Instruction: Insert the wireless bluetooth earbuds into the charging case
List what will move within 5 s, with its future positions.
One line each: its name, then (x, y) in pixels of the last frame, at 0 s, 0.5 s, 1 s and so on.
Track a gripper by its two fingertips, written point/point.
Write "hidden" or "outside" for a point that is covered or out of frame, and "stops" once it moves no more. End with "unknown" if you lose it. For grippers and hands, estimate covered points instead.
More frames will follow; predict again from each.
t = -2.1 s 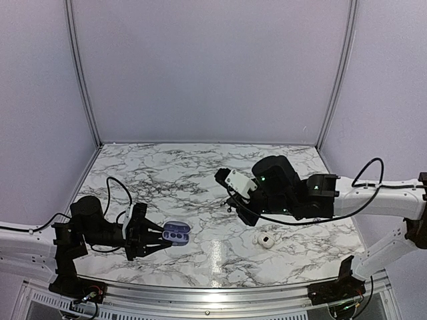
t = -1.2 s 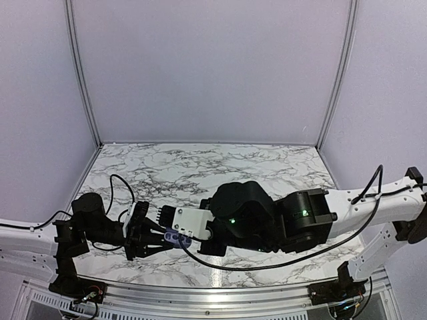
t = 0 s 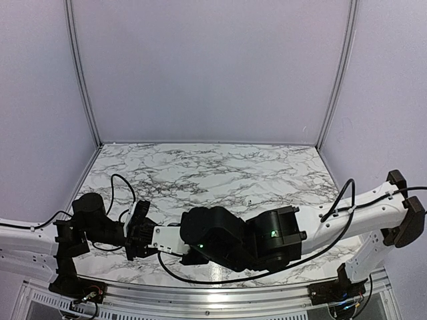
robot's right gripper: (172, 228)/(172, 228) (171, 230)/(171, 230) (171, 227)/(171, 227) (170, 228)/(171, 223) (170, 230)/(172, 221) (171, 225)/(174, 215) (167, 227)/(167, 226) (165, 232)/(165, 231) (164, 239)/(164, 239) (175, 232)/(177, 225) (177, 236)/(179, 229)

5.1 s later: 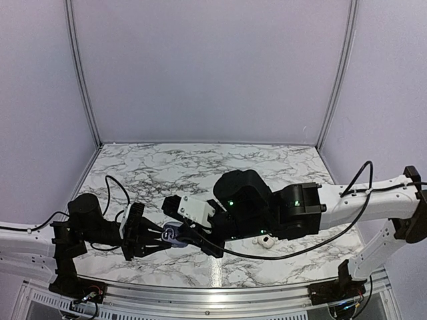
purple charging case: (175, 235) (180, 241) (179, 238) (176, 231) (176, 231) (177, 233) (177, 235) (177, 236) (180, 238) (182, 239) (183, 241)
first purple earbud: (168, 235) (173, 241) (172, 238) (170, 233) (170, 233) (169, 235) (169, 237) (170, 237) (173, 239) (174, 241) (175, 243)
robot's left gripper: (171, 235)/(170, 245) (175, 242)/(174, 252) (174, 237)/(173, 247) (172, 232)/(172, 243) (172, 231)/(172, 242) (172, 232)/(172, 243) (171, 235)/(171, 246) (172, 236)/(172, 246) (176, 238)/(175, 249) stops
robot's right gripper: (178, 238)/(180, 230) (180, 244)/(181, 232) (179, 245)/(180, 236) (176, 237)/(180, 228) (178, 232)/(180, 228) (178, 233)/(179, 230) (173, 237)/(175, 233) (183, 243)/(187, 232) (176, 244)/(178, 231) stops

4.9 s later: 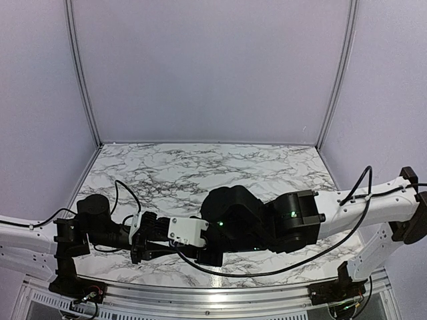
robot's right gripper: (177, 247)/(179, 232) (177, 244)/(179, 233) (177, 241)/(178, 238) (178, 242)/(178, 241) (177, 255)/(177, 253) (189, 238)/(193, 223) (277, 188)/(289, 186) (309, 206)/(319, 209) (314, 216)/(324, 220) (312, 218)/(322, 222) (312, 216)/(318, 218)

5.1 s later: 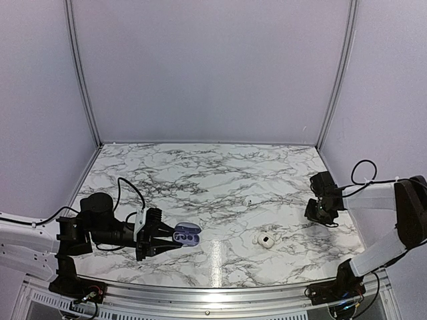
purple charging case: (187, 234) (186, 232) (184, 229) (178, 227) (177, 227) (179, 227) (178, 226) (178, 224) (176, 221) stops
first purple earbud: (179, 237) (178, 235) (177, 231) (170, 229) (170, 229) (171, 231) (171, 229) (170, 227) (168, 224) stops
robot's left gripper: (180, 234)/(181, 244) (180, 233)/(181, 243) (178, 229)/(179, 239) (172, 227)/(172, 237) (171, 227)/(172, 237) (172, 228)/(173, 238) (172, 227)/(173, 237) (172, 224)/(173, 234) (169, 222)/(171, 232) stops
robot's right gripper: (311, 216)/(316, 218) (302, 211)/(306, 212) (237, 220)/(242, 216) (209, 250)/(211, 243) (208, 257)/(214, 236) (218, 246)/(226, 229) (220, 244)/(226, 230) (212, 250)/(214, 241) (210, 253)/(212, 245) (214, 247)/(215, 241) (212, 236)/(212, 235)

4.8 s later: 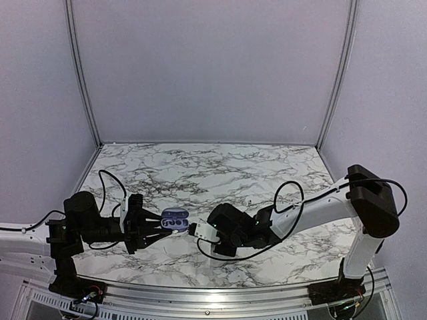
purple charging case: (175, 220) (173, 218) (173, 217) (171, 217) (170, 216) (170, 215) (170, 214) (170, 215) (172, 222) (175, 232) (177, 238)
first purple earbud: (167, 223) (166, 221) (165, 220) (163, 219) (162, 219) (162, 218) (161, 217) (162, 219) (165, 225) (168, 234) (169, 240)
second purple earbud: hidden hidden hidden hidden hidden hidden hidden hidden (209, 217) (195, 232) (185, 245)
robot's left gripper: (169, 221)/(170, 231) (168, 219)/(169, 229) (167, 218)/(168, 228) (165, 218)/(167, 228) (164, 217)/(166, 227) (164, 216)/(166, 227) (164, 215)/(165, 225) (164, 215)/(165, 225) (167, 223)/(168, 233) (172, 234)/(171, 244) (173, 239)/(171, 249)
robot's right gripper: (214, 239)/(215, 237) (211, 236)/(213, 226) (232, 244)/(233, 234) (223, 243)/(224, 232) (217, 242)/(217, 233) (215, 239)/(215, 236) (214, 231)/(214, 231) (212, 228)/(212, 228) (215, 220)/(215, 220) (198, 231)/(198, 231) (191, 249)/(191, 249)

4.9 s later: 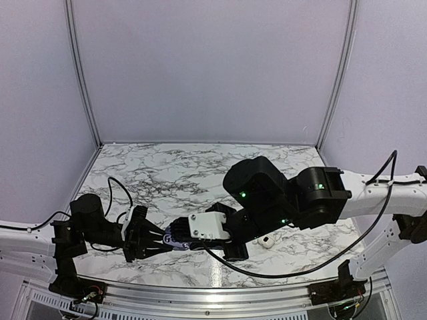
purple charging case: (177, 238) (177, 240) (177, 240) (178, 240) (178, 240) (177, 239) (177, 240) (177, 240) (176, 236) (176, 228) (175, 227)
first purple earbud: (169, 239) (169, 241) (169, 241) (170, 241) (170, 241) (170, 241) (170, 241) (169, 241) (168, 238) (168, 230) (167, 229)
second purple earbud: (185, 245) (185, 244) (185, 245) (184, 245) (184, 244) (183, 243) (183, 244) (183, 244) (183, 240) (184, 232) (183, 229)
robot's left gripper: (172, 238)/(171, 248) (173, 240)/(172, 250) (173, 240)/(172, 250) (173, 240)/(172, 251) (174, 240)/(172, 251) (174, 239)/(172, 250) (174, 240)/(172, 251) (174, 240)/(172, 251) (172, 236)/(170, 247) (171, 229)/(170, 240) (170, 227)/(170, 238)
robot's right gripper: (192, 249)/(192, 249) (190, 246)/(190, 246) (190, 248)/(190, 248) (189, 249)/(189, 249) (190, 247)/(190, 247) (188, 247)/(188, 247) (188, 249)/(188, 248) (188, 251)/(186, 242) (188, 238)/(186, 225) (190, 238)/(191, 224) (187, 238)/(188, 222)

